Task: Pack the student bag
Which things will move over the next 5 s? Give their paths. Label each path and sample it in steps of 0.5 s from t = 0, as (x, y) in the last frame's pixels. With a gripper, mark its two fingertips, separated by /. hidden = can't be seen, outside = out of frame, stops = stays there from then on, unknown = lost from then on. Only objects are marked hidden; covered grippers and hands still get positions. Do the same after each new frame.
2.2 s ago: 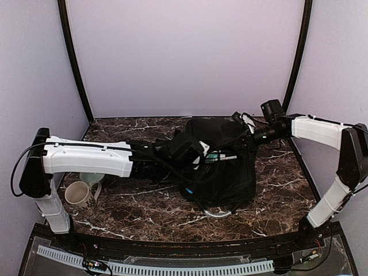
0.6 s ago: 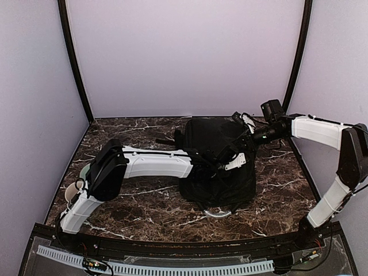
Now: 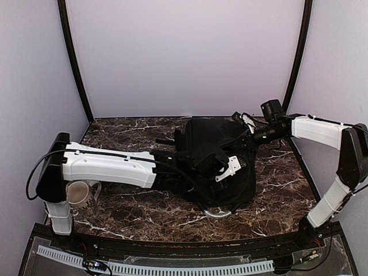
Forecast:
black backpack: (219, 163) (218, 164) (218, 165) (216, 167) (214, 169) (212, 170) (211, 171) (211, 171) (212, 171) (219, 171) (223, 171)
robot's left gripper: (217, 165)/(223, 180) (180, 177)/(193, 181) (183, 177)/(193, 177) (192, 173)/(193, 173) (188, 169)/(189, 168) (182, 183)/(182, 183) (165, 173)/(172, 173) (161, 173)/(168, 172) (171, 178)/(176, 177) (184, 179)/(184, 179) (189, 177)/(189, 177)
robot's right gripper: (232, 146)/(232, 146) (233, 150)/(233, 148) (235, 161)/(236, 153) (237, 168)/(238, 159) (237, 158)/(239, 148) (220, 155)/(221, 149) (212, 171)/(214, 167) (207, 158)/(209, 152) (190, 168)/(191, 160) (190, 180)/(191, 170) (192, 186)/(193, 174)

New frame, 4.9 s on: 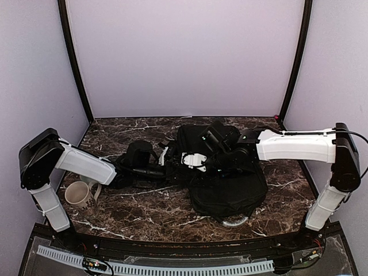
robot's left gripper: (189, 178)/(189, 177) (189, 177)/(190, 177) (189, 177)/(189, 177) (192, 178)/(195, 175) (193, 178)/(198, 175) (198, 180)/(200, 178) (200, 179)/(200, 178) (200, 179)/(200, 179) (200, 179)/(200, 179) (199, 180)/(199, 180) (197, 180)/(197, 180)
robot's right gripper: (191, 186)/(192, 174) (194, 179)/(195, 173) (197, 175)/(197, 175) (202, 161)/(202, 161) (206, 169)/(207, 165) (208, 181)/(210, 175) (206, 188)/(208, 181) (210, 180)/(211, 180) (208, 185)/(211, 178) (206, 183)/(207, 181) (213, 176)/(213, 175)

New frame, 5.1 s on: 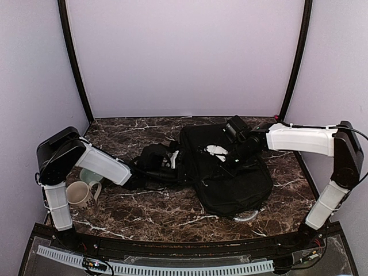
robot's left gripper: (197, 180)/(197, 180) (198, 180)/(198, 180) (198, 180)/(198, 180) (197, 181)/(197, 181) (197, 180)/(197, 180) (196, 182)/(201, 180) (201, 183)/(203, 181) (204, 180)/(204, 180) stops
robot's right gripper: (212, 178)/(213, 175) (204, 194)/(204, 183) (208, 191)/(209, 180) (205, 187)/(205, 180) (206, 179)/(207, 179) (203, 176)/(203, 176) (209, 177)/(210, 173) (215, 185)/(217, 177) (211, 190)/(213, 184) (216, 180)/(216, 180) (211, 185)/(214, 180)

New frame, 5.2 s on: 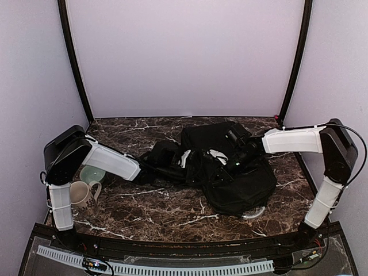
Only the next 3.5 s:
black backpack: (229, 168) (228, 169) (227, 169) (222, 171) (219, 171) stops
robot's left gripper: (206, 182)/(206, 182) (206, 180)/(206, 180) (201, 182)/(202, 182) (192, 184)/(193, 184) (186, 183)/(187, 183) (185, 183)/(186, 183) (164, 157)/(175, 161) (148, 126)/(163, 134)
robot's right gripper: (210, 185)/(211, 183) (214, 180)/(214, 180) (220, 182)/(220, 182) (235, 179)/(235, 179) (251, 176)/(252, 176) (254, 174)/(256, 173) (263, 152)/(269, 147) (267, 119)/(285, 110)

